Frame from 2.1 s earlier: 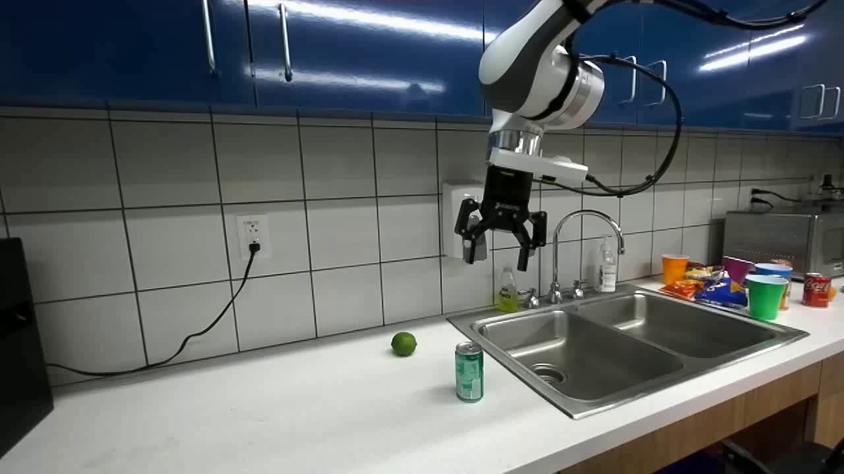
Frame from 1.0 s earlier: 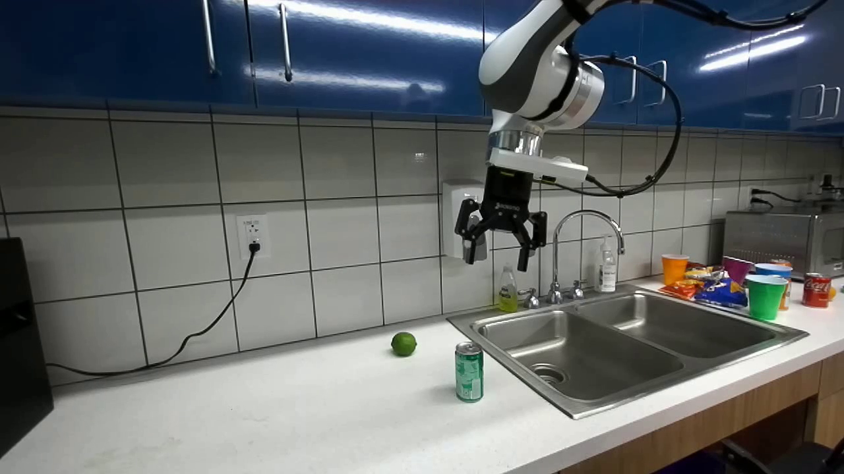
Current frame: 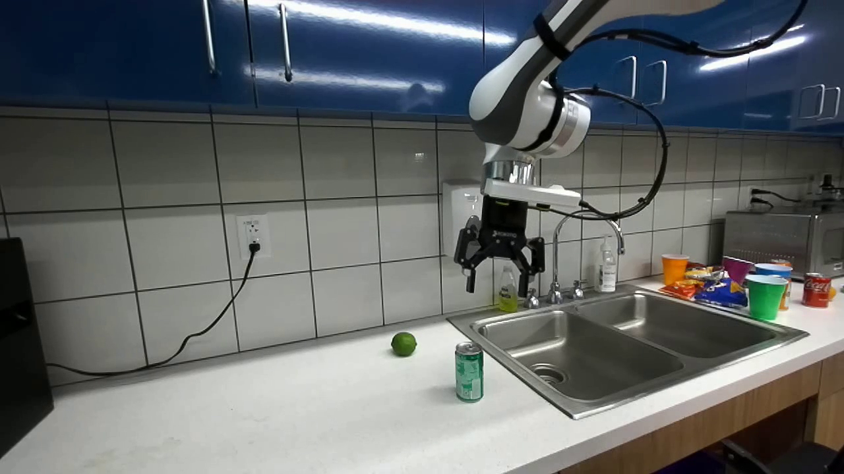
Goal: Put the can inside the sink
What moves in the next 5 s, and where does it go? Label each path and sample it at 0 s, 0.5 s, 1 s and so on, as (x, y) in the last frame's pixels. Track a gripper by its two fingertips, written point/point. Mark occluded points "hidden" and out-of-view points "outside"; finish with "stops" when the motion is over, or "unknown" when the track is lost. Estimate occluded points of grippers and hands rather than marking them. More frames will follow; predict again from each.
gripper: (520, 296)/(473, 293) (519, 318)/(473, 316) (519, 336)/(473, 336) (518, 345)/(476, 349) (515, 347)/(474, 354) (509, 351)/(469, 357) (507, 352)/(468, 360) (503, 355)/(465, 364) (496, 357)/(459, 366) stops

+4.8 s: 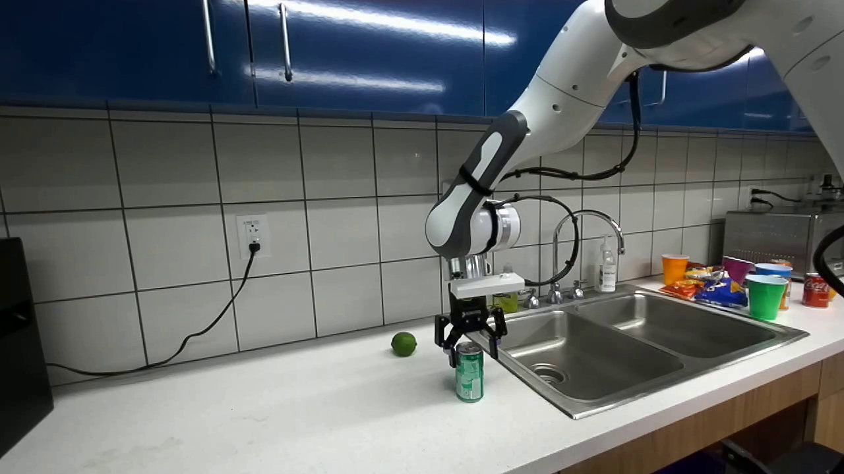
green soda can: (470, 373) (470, 373) (470, 373) (471, 373) (470, 371) (466, 359) (463, 351) (464, 347) (465, 344) (466, 338) (467, 330)
gripper: (492, 357)/(456, 366) (493, 357)/(456, 366) (492, 358)/(455, 367) (485, 364)/(461, 370) (485, 364)/(461, 370) (480, 352)/(456, 357) (478, 345)/(453, 350) (476, 339)/(452, 344) (478, 335)/(453, 341) (483, 333)/(457, 340) (487, 329)/(459, 336)

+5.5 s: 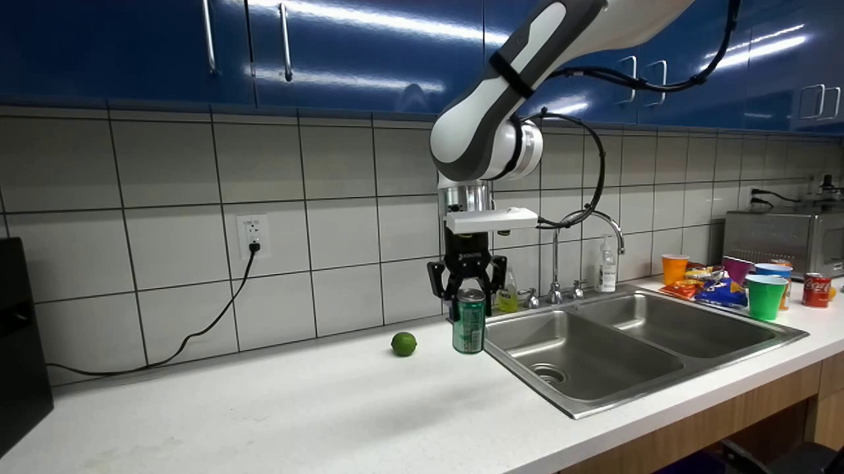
green soda can: (468, 321) (472, 321) (492, 329) (513, 336) (531, 341) (548, 345) (557, 346) (567, 347) (574, 348) (580, 350) (589, 354)
gripper: (485, 314)/(456, 320) (488, 313)/(459, 318) (508, 322)/(478, 327) (529, 329)/(498, 334) (548, 335)/(517, 339) (565, 338)/(533, 341) (575, 341)/(544, 344) (583, 343)/(553, 346) (589, 340)/(560, 343) (594, 344)/(565, 347) (605, 348)/(577, 350)

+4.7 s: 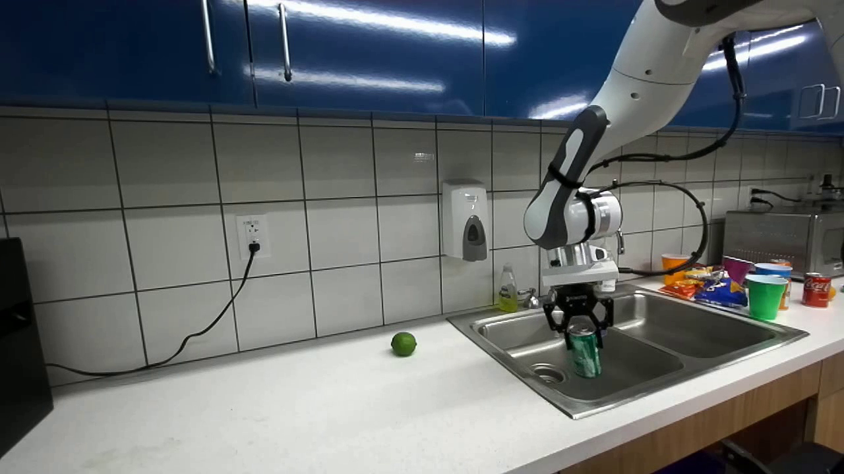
green soda can: (584, 352) (594, 355) (593, 357) (584, 360) (575, 369) (571, 378) stops
gripper: (599, 346)/(571, 348) (609, 350)/(582, 352) (606, 352)/(580, 354) (595, 354)/(571, 356) (586, 365)/(562, 365) (583, 373)/(559, 373) (583, 379)/(558, 378) (583, 381)/(558, 380) (589, 379)/(553, 378) (586, 377)/(550, 376) (577, 369)/(541, 368)

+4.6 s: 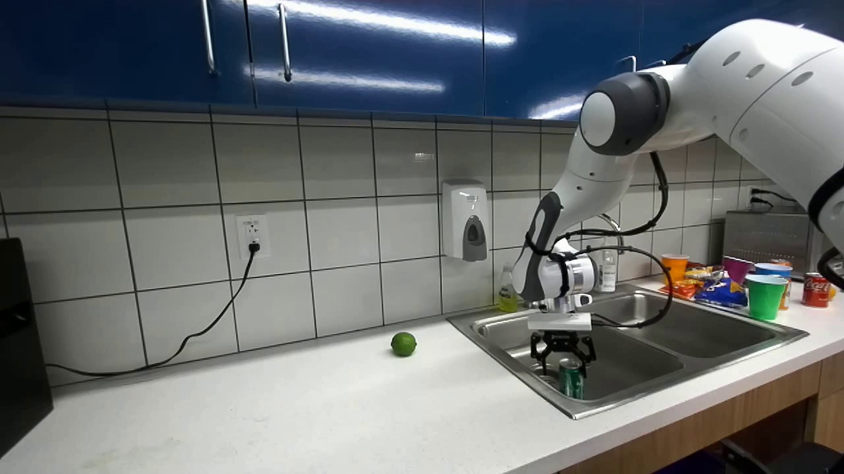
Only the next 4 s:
gripper: (584, 375)/(548, 374) (576, 368)/(540, 367) (575, 367)/(538, 366) (570, 358)/(533, 357) (561, 350)/(523, 349) (554, 346)/(514, 345) (544, 336)/(502, 335) (539, 335)/(494, 335) (531, 331)/(484, 331)

